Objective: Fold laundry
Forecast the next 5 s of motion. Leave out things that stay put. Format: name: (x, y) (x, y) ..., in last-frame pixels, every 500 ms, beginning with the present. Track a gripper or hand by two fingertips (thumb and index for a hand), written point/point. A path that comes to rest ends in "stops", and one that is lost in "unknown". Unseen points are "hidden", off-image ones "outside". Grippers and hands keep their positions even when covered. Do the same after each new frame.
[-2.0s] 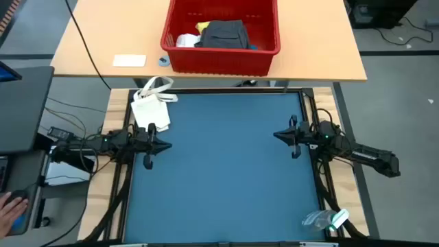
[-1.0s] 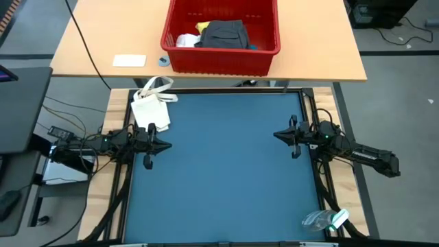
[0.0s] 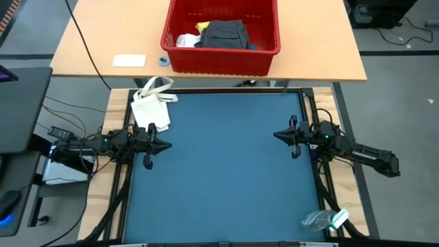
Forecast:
red plastic basket: (222, 32) (222, 32) (222, 32) (222, 32) (222, 32) (222, 35) (223, 37) (224, 41) (225, 46) (227, 51) (227, 51)
dark grey folded trousers: (224, 36) (224, 36) (224, 36) (224, 36) (224, 36) (224, 39) (224, 42) (225, 45) (226, 50) (228, 56) (233, 64)
yellow garment: (214, 34) (214, 34) (214, 34) (214, 34) (214, 34) (214, 37) (215, 39) (215, 41) (217, 46) (219, 51) (221, 51)
hand on the left: outside outside outside outside outside outside outside (168, 225)/(158, 212) (163, 233)/(153, 221) (157, 242)/(148, 231) outside
hand on the right: outside outside outside outside outside outside outside (270, 222)/(279, 209) (265, 212)/(275, 199) (259, 202)/(270, 190) outside
robot's left gripper: (172, 146)/(172, 147) (164, 124)/(164, 124) (164, 121)/(164, 122) (176, 122)/(176, 122) (181, 85)/(184, 86) (190, 47)/(194, 49) (183, 35)/(189, 37) (189, 63)/(193, 65) (182, 56)/(187, 59) (180, 59)/(186, 62) (181, 53)/(186, 55)
robot's right gripper: (273, 134)/(273, 133) (276, 127)/(276, 126) (277, 119)/(277, 119) (282, 103)/(282, 103) (256, 77)/(256, 77) (246, 48)/(249, 47) (249, 40)/(252, 40) (252, 63)/(254, 62) (245, 52)/(251, 51) (240, 63)/(248, 61) (242, 30)/(242, 30)

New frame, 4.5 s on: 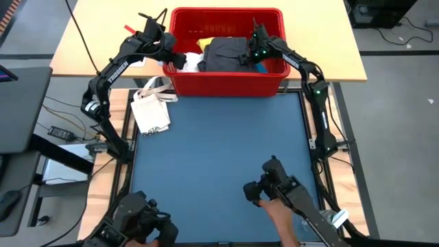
dark grey folded trousers: (228, 56) (233, 64) (238, 72) (241, 102) (244, 136) (246, 170) (246, 170) (246, 170) (246, 172) (244, 177) (242, 178)
robot's left gripper: (180, 59)/(186, 62) (181, 53)/(186, 55) (183, 45)/(188, 50) (190, 65)/(193, 70) (200, 114)/(204, 120) (211, 159)/(214, 164) (214, 147)/(218, 153) (212, 153)/(218, 161) (216, 161)/(216, 161) (210, 172)/(211, 174) (199, 171)/(204, 179)
robot's right gripper: (240, 63)/(248, 61) (242, 30)/(242, 30) (238, 78)/(238, 77) (236, 142)/(237, 141) (248, 175)/(250, 171) (257, 170)/(260, 165) (251, 154)/(256, 149) (248, 154)/(253, 150) (246, 154)/(250, 151) (243, 144)/(249, 139) (227, 150)/(232, 144)

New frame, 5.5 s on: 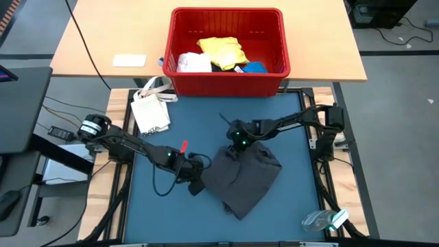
dark grey folded trousers: (242, 178) (230, 143) (236, 127) (247, 161) (252, 154) (255, 152) (260, 153) (261, 154) (244, 159) (218, 171) (206, 176)
robot's left gripper: (194, 177)/(200, 185) (194, 147)/(201, 154) (187, 132)/(192, 141) (195, 157)/(196, 169) (204, 146)/(206, 157) (215, 143)/(216, 154) (233, 148)/(234, 158) (217, 149)/(221, 155) (198, 145)/(200, 149) (182, 145)/(184, 149) (202, 157)/(204, 162)
robot's right gripper: (227, 157)/(229, 154) (230, 113)/(230, 112) (235, 155)/(235, 153) (246, 180)/(246, 179) (257, 139)/(257, 139) (256, 132)/(256, 132) (279, 145)/(281, 144) (273, 144)/(279, 142) (255, 164)/(258, 162) (212, 175)/(213, 174) (238, 157)/(239, 157)

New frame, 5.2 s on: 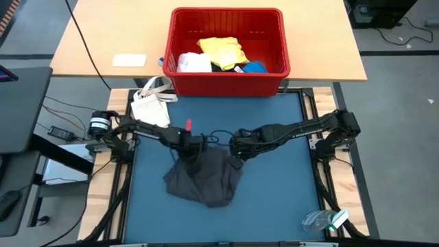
red plastic basket: (227, 51) (227, 51) (227, 51) (227, 51) (227, 51) (227, 51) (227, 51) (226, 53) (223, 63) (220, 72) (218, 78)
dark grey folded trousers: (204, 176) (190, 176) (198, 175) (197, 177) (184, 186) (174, 193) stops
yellow garment: (222, 52) (222, 52) (222, 52) (222, 52) (222, 52) (222, 52) (222, 52) (222, 54) (220, 64) (218, 73) (218, 78)
robot's left gripper: (188, 160)/(190, 164) (180, 163)/(182, 167) (202, 158)/(203, 162) (206, 158)/(208, 162) (171, 179)/(173, 183) (184, 168)/(186, 170) (198, 96)/(201, 98) (198, 66)/(200, 67) (196, 97)/(198, 99) (209, 83)/(211, 88) (215, 93)/(214, 101)
robot's right gripper: (240, 155)/(240, 155) (235, 161)/(235, 161) (246, 161)/(246, 161) (249, 160)/(249, 160) (246, 157)/(246, 157) (241, 150)/(241, 150) (243, 88)/(244, 88) (257, 66)/(258, 66) (253, 87)/(255, 86) (234, 83)/(239, 79) (244, 84)/(250, 80)

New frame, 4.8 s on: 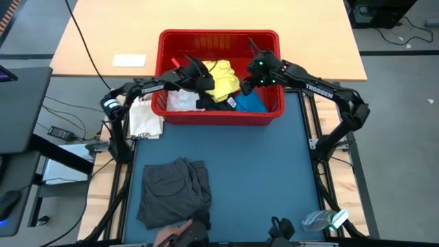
red plastic basket: (218, 78) (218, 78) (218, 78) (218, 78) (218, 78) (218, 78) (218, 73) (218, 53) (217, 43) stops
yellow garment: (217, 79) (219, 76) (221, 74) (229, 99) (238, 148) (236, 153) (232, 143) (232, 143) (232, 143) (232, 143) (235, 137)
robot's left gripper: (214, 89)/(214, 97) (215, 89)/(215, 91) (216, 57)/(216, 57) (230, 93)/(230, 94) (238, 131)/(238, 132) (229, 134)/(232, 138) (217, 133)/(220, 139) (220, 83)/(224, 88) (214, 99)/(217, 104) (216, 133)/(219, 138) (216, 140)/(219, 145)
robot's right gripper: (241, 84)/(247, 80) (245, 84)/(250, 80) (247, 81)/(250, 79) (271, 70)/(275, 68) (276, 89)/(279, 86) (272, 104)/(276, 102) (269, 139)/(271, 136) (267, 83)/(271, 82) (264, 112)/(267, 111) (253, 132)/(259, 132) (245, 127)/(246, 126)

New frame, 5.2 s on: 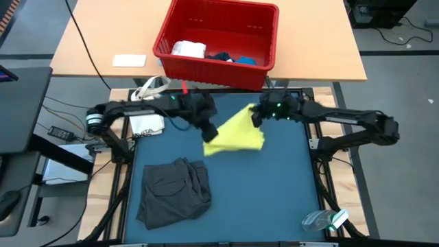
red plastic basket: (217, 43) (217, 43) (217, 43) (217, 43) (217, 43) (217, 43) (217, 43) (217, 42) (219, 36) (222, 29) (222, 29)
dark grey folded trousers: (174, 193) (174, 193) (174, 193) (174, 193) (174, 193) (169, 196) (160, 200) stops
yellow garment: (237, 133) (250, 103) (251, 139) (252, 149) stops
robot's left gripper: (212, 125)/(216, 131) (198, 107)/(201, 114) (202, 130)/(204, 138) (205, 158)/(206, 166) (188, 183)/(189, 190) (196, 186)/(197, 188) (191, 184)/(192, 185) (203, 154)/(205, 155) (201, 121)/(204, 123) (206, 123)/(207, 126) (221, 127)/(221, 131)
robot's right gripper: (250, 107)/(250, 107) (242, 133)/(242, 133) (261, 196)/(263, 192) (264, 188)/(269, 186) (244, 169)/(248, 168) (232, 134)/(235, 132) (243, 114)/(246, 110) (245, 109)/(248, 105) (265, 58)/(269, 57) (253, 111)/(256, 109) (262, 148)/(268, 146)

